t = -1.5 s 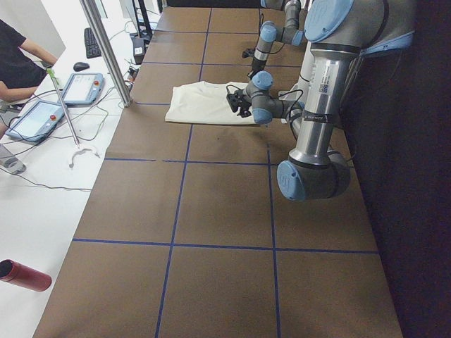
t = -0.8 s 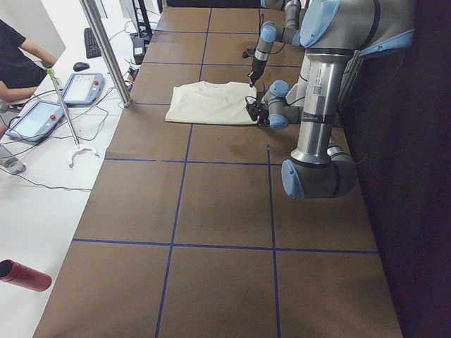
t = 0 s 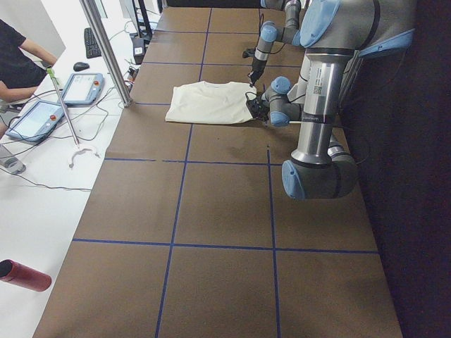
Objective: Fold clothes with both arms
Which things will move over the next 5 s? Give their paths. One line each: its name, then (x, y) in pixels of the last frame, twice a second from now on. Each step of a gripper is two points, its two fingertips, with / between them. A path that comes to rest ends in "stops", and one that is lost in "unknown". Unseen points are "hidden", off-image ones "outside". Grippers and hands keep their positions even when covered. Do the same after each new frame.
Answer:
cream shirt: (211, 103) (216, 103) (221, 103) (217, 105) (212, 107) (207, 109) (204, 109) (202, 108) stops
robot's left gripper: (255, 117)/(254, 116) (267, 104)/(266, 103) (263, 94)/(263, 93) (233, 95)/(233, 94) (214, 103)/(213, 102) (203, 108)/(202, 108) (191, 111)/(191, 110) (181, 108)/(180, 105) (183, 117)/(183, 116) (195, 121)/(195, 121) (203, 120)/(203, 120)
robot's right gripper: (251, 87)/(251, 86) (256, 82)/(256, 82) (249, 74)/(249, 74) (227, 73)/(227, 73) (214, 79)/(215, 78) (208, 86)/(208, 86) (204, 89)/(205, 89) (202, 88)/(203, 88) stops

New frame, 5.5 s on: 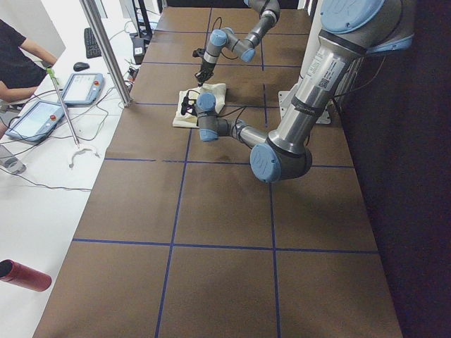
robot's left gripper: (200, 118)/(200, 118) (197, 120)/(197, 120) (201, 120)/(201, 120) (203, 118)/(203, 118) (209, 118)/(209, 118) (222, 121)/(222, 121) (229, 117)/(229, 117) (224, 109)/(224, 109) (217, 110)/(217, 110) (214, 114)/(214, 114) (212, 118)/(212, 118)

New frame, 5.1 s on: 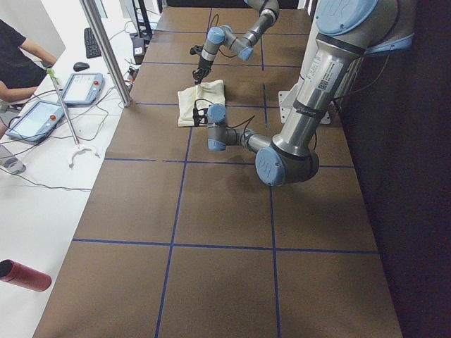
robot's left gripper: (211, 119)/(211, 119) (203, 122)/(203, 122) (188, 131)/(188, 131) (172, 155)/(172, 155) (155, 177)/(155, 177) (172, 189)/(174, 185) (195, 231)/(204, 211) (200, 230)/(208, 206) (190, 245)/(200, 220) (185, 249)/(197, 226) (197, 236)/(208, 213)
robot's right gripper: (196, 84)/(198, 84) (190, 68)/(199, 66) (199, 50)/(207, 47) (208, 31)/(211, 25) (208, 12)/(209, 7) (212, 6)/outside (215, 5)/outside (217, 8)/(218, 2) (216, 10)/(217, 5) (213, 12)/(213, 6) (214, 13)/(214, 7)

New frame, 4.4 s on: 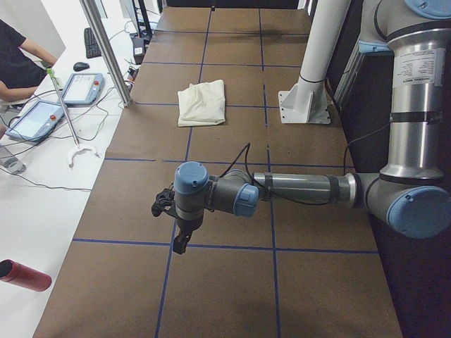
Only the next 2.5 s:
robot's left gripper: (183, 250)/(196, 228) (194, 239)/(206, 216) (206, 232)/(215, 208) (211, 228)/(215, 203) (209, 235)/(212, 210) (207, 240)/(210, 215)

